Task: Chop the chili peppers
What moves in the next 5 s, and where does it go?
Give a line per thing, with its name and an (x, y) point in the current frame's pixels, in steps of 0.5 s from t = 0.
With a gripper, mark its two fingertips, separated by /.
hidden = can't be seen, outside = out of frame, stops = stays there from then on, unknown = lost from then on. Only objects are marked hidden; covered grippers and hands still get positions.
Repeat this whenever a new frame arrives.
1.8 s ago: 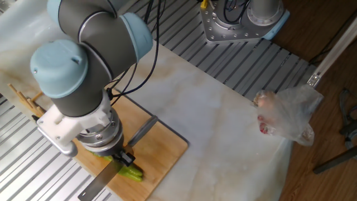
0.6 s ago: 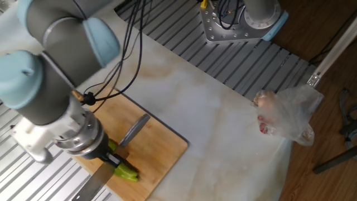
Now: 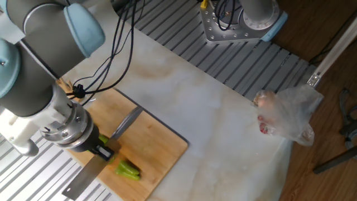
steel cleaver knife: (98, 159) (100, 158) (108, 164) (114, 168) (115, 170) (115, 170) (115, 169) (116, 169) (117, 170) (117, 172) (118, 173)
gripper: (106, 155)/(106, 155) (106, 153)/(106, 153) (116, 160)/(115, 159) (122, 165)/(121, 165) (123, 167)/(122, 166) (123, 167)/(122, 167) (123, 166)/(123, 166) (124, 166)/(124, 166) (124, 167)/(123, 167) stops

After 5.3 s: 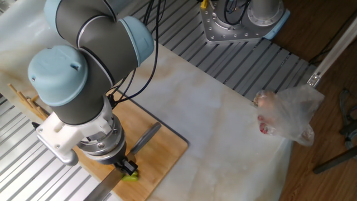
steel cleaver knife: (118, 173) (118, 173) (117, 170) (117, 165) (117, 164) (117, 164) (116, 164) (116, 165) (114, 166) (111, 168) (109, 168)
green chili tip piece: (131, 175) (131, 175) (130, 173) (131, 167) (131, 166) (131, 166) (130, 166) (129, 166) (127, 168) (125, 171) (123, 173)
gripper: (123, 170)/(123, 169) (123, 169)/(123, 168) (123, 166)/(123, 165) (123, 161)/(123, 161) (123, 160)/(123, 160) (122, 163)/(122, 162) (121, 164)/(120, 164) (120, 166)/(119, 166) (118, 168)/(117, 167) stops

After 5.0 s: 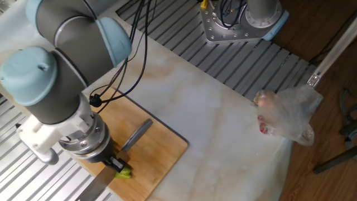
steel cleaver knife: (109, 168) (108, 169) (110, 169) (111, 164) (114, 164) (116, 164) (116, 163) (114, 163) (112, 167) (104, 178) (99, 187)
gripper: (115, 169)/(115, 169) (115, 169)/(114, 168) (118, 168)/(117, 168) (119, 163)/(119, 163) (121, 160)/(121, 160) (123, 160)/(123, 159) (122, 161)/(122, 161) (121, 158)/(121, 158) (119, 166)/(119, 166) (109, 182)/(109, 182) (102, 192)/(102, 191)

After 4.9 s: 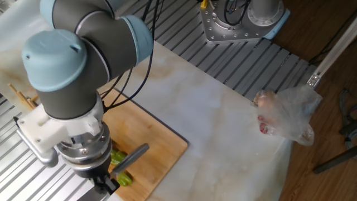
steel cleaver knife: (98, 187) (103, 186) (106, 185) (108, 181) (109, 184) (114, 183) (117, 178) (113, 179) (109, 179) (102, 173) (96, 158)
green chili tip piece: (124, 179) (126, 177) (128, 175) (129, 173) (129, 173) (130, 171) (131, 167) (130, 168) stops
gripper: (103, 190)/(103, 190) (105, 193)/(104, 193) (110, 190)/(110, 189) (111, 185)/(111, 185) (113, 189)/(112, 188) (118, 189)/(118, 189) (121, 182)/(121, 182) (119, 181)/(119, 180) (114, 185)/(114, 184) (111, 182)/(111, 182) (101, 168)/(101, 168)

